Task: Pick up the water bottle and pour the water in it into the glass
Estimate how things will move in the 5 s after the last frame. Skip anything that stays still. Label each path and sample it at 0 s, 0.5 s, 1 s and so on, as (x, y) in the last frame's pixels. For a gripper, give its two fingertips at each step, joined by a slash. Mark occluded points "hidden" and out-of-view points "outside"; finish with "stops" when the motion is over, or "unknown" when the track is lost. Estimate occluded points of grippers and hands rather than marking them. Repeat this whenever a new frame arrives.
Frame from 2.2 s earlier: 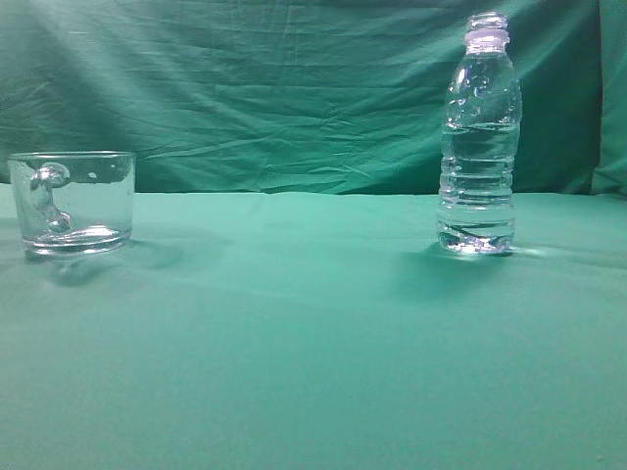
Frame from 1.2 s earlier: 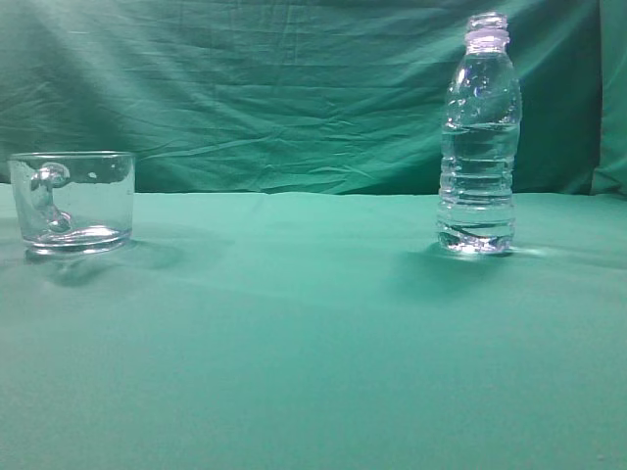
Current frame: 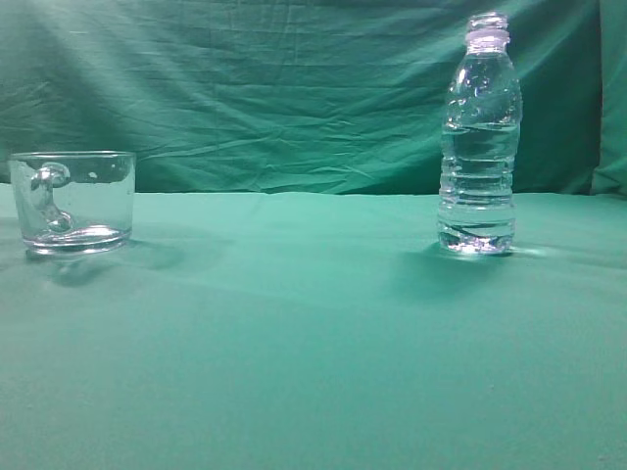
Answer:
clear plastic water bottle: (480, 139) (480, 139) (480, 139) (480, 139) (478, 139) (470, 139) (401, 108) (318, 70) (230, 60) (195, 85) (183, 104)
robot's right gripper: outside outside (527, 97)/(602, 117) (460, 156)/(528, 171) (449, 152)/(494, 163) (452, 157)/(484, 163) (394, 66)/(421, 68) (294, 56)/(322, 48) (221, 85)/(242, 66) (185, 124)/(199, 99) (182, 132)/(186, 102)

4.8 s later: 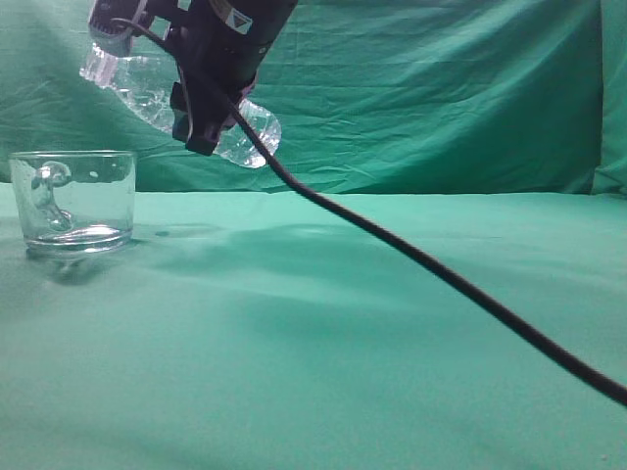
clear plastic water bottle: (183, 106) (183, 100) (188, 98) (191, 97) (195, 98) (203, 100) (303, 26) (401, 2) (507, 7) (560, 40) (512, 116)
robot's right gripper: (184, 134)/(191, 105) (187, 130)/(188, 99) (195, 124)/(191, 92) (199, 122)/(194, 90) (199, 122)/(194, 90) (193, 131)/(208, 106) outside outside outside (542, 32)/(572, 36) (489, 132)/(513, 138)

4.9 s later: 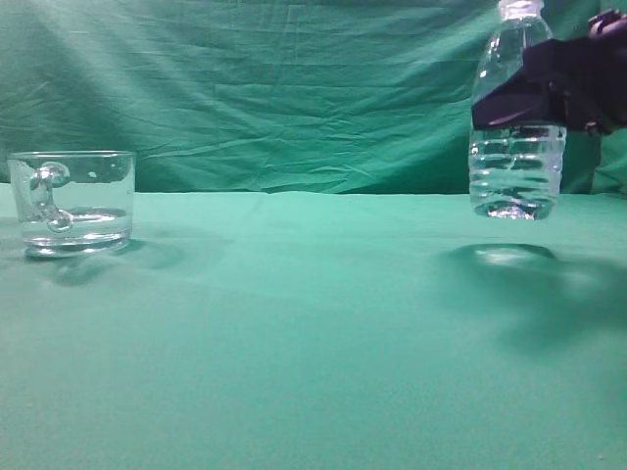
clear plastic water bottle: (517, 112) (485, 138) (476, 138) stops
robot's right gripper: (493, 118)/(518, 124) (458, 156)/(479, 160) (443, 149)/(476, 159) (494, 26)/(525, 61) outside outside stops

